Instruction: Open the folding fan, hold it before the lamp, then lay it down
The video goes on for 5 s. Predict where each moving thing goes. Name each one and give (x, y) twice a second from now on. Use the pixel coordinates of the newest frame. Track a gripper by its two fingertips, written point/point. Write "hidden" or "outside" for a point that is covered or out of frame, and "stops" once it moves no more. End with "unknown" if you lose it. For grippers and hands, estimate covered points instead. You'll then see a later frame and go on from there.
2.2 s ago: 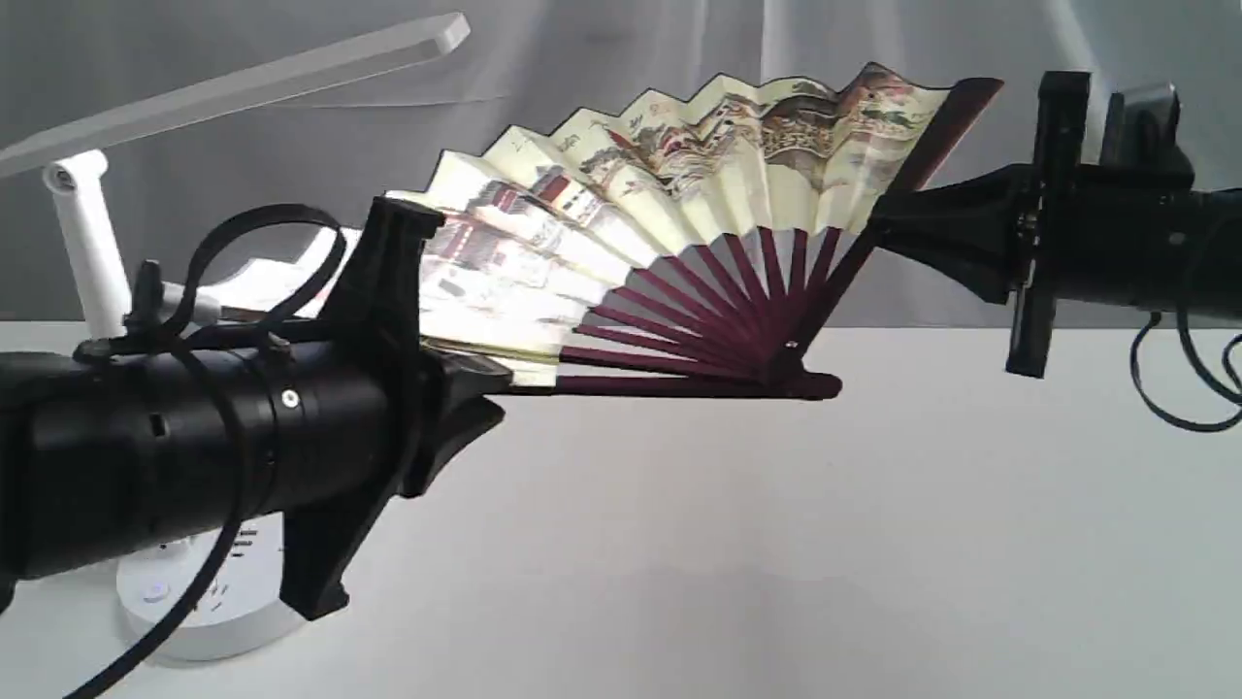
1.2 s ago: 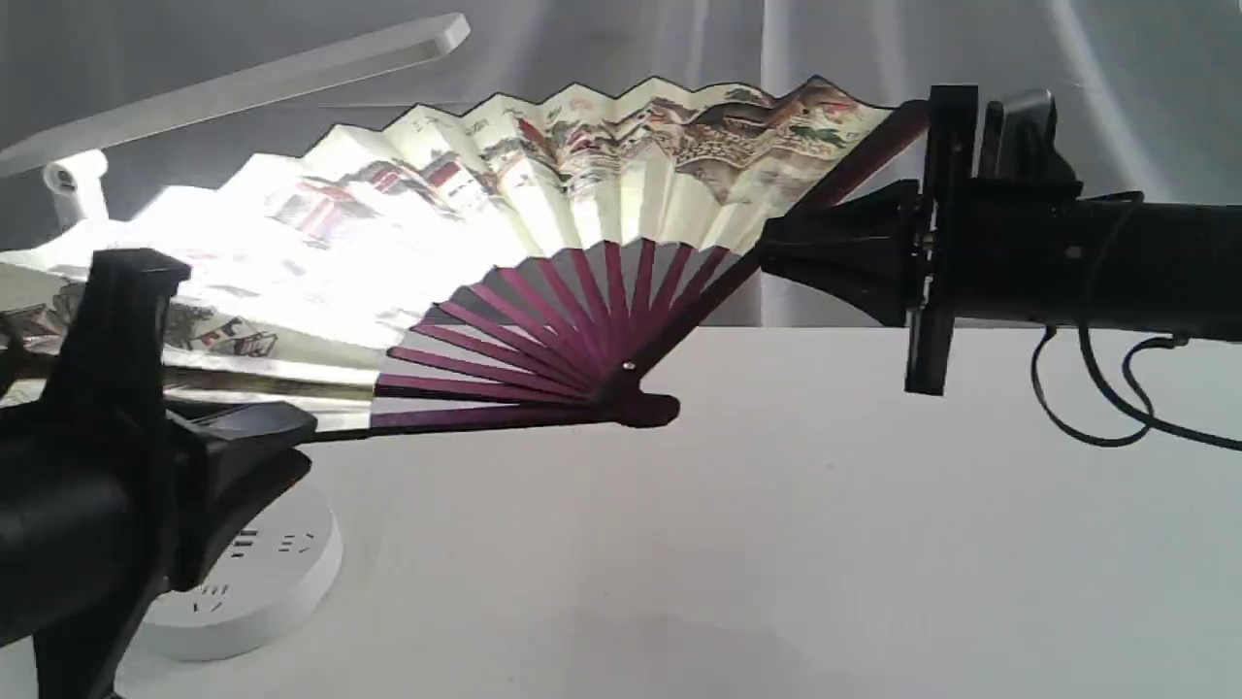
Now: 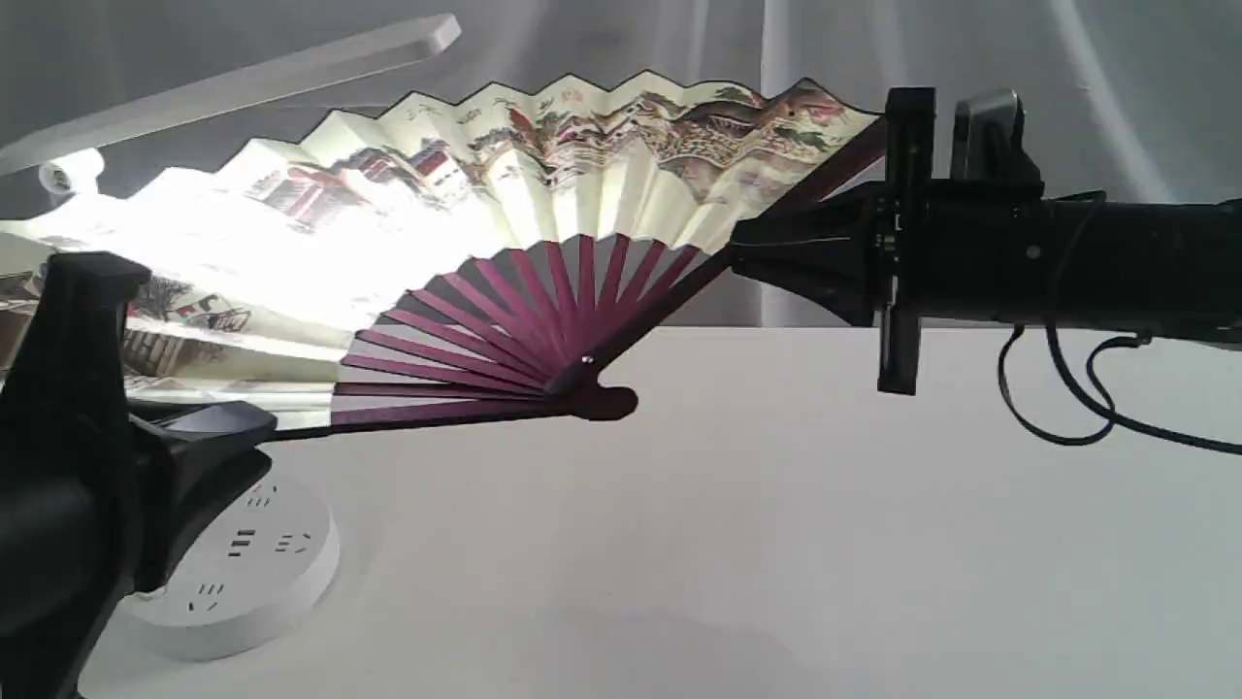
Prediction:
painted folding fan: (435, 256) (435, 256) (432, 256) (431, 256) (461, 271) (498, 290) (562, 346) (637, 426) (699, 467) (744, 501) (730, 529)
robot's left gripper: (254, 431)/(256, 416) (253, 431)/(255, 416) (246, 429)/(248, 414) (243, 429)/(246, 414) (259, 432)/(262, 417) (300, 442)/(303, 427) (390, 528)/(394, 513) (474, 600)/(481, 583) (501, 632)/(508, 617) (481, 658)/(481, 658) (467, 652)/(492, 611)
robot's right gripper: (736, 226)/(737, 236) (736, 226)/(737, 236) (735, 228)/(736, 237) (732, 229)/(733, 238) (737, 226)/(738, 236) (788, 222)/(789, 232) (836, 306)/(838, 316) (890, 388)/(894, 396) (909, 414)/(914, 423) (929, 455)/(933, 462) (918, 518)/(922, 525)

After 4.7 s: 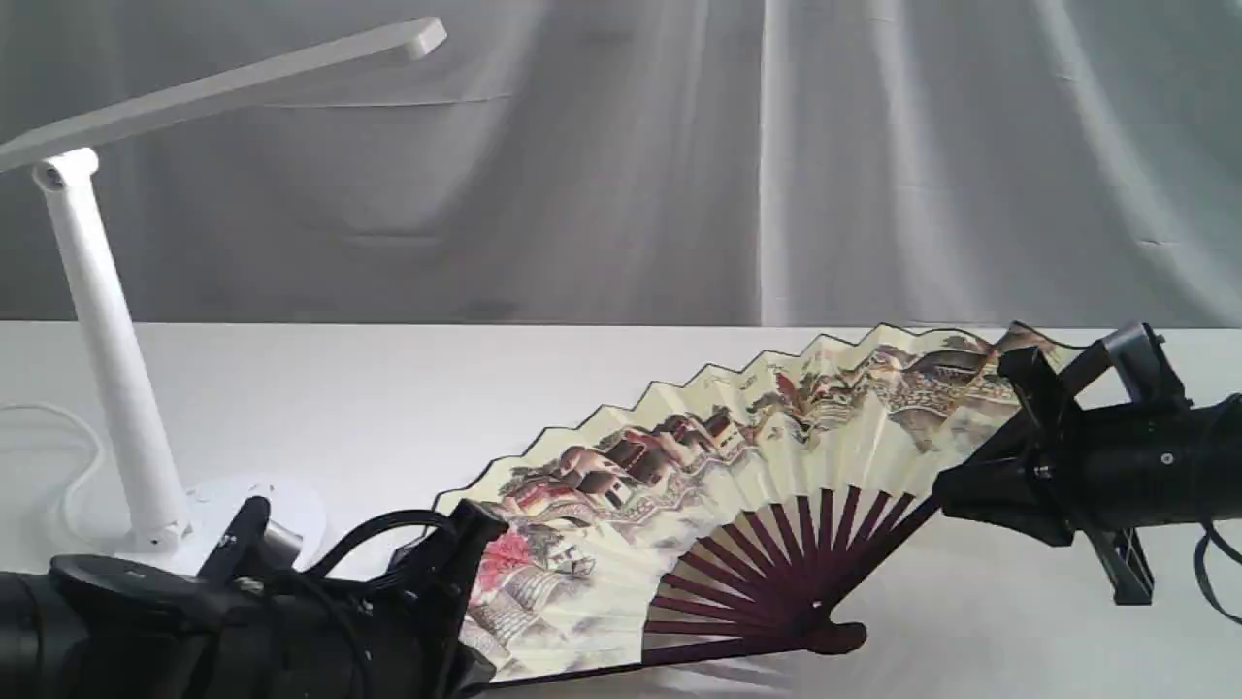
painted folding fan: (745, 509) (719, 543) (711, 549) (709, 549) (705, 549) (702, 549) stops
robot's left gripper: (483, 650)/(487, 644) (469, 653)/(495, 612) (477, 655)/(508, 616) (476, 643)/(507, 608) outside outside outside outside outside (20, 678)/(21, 678) outside
robot's right gripper: (928, 475)/(933, 483) (908, 542)/(921, 565) (883, 541)/(923, 610) (922, 556)/(979, 619) (922, 560)/(982, 622) (900, 531)/(959, 588) (829, 533)/(886, 590) (821, 579)/(878, 627) (914, 523)/(970, 563) (1144, 575)/(1144, 576) outside

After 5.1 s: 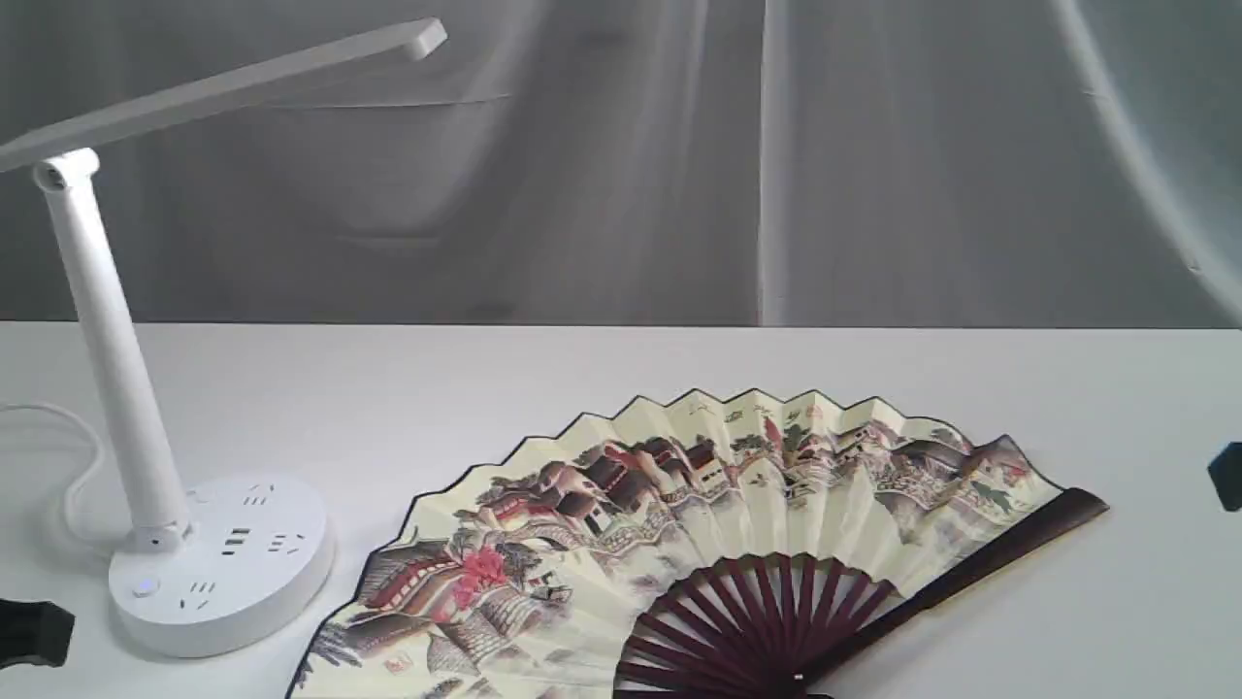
robot's left gripper: outside (10, 674)/(10, 674) (32, 618)/(33, 618) outside outside outside outside outside outside outside outside

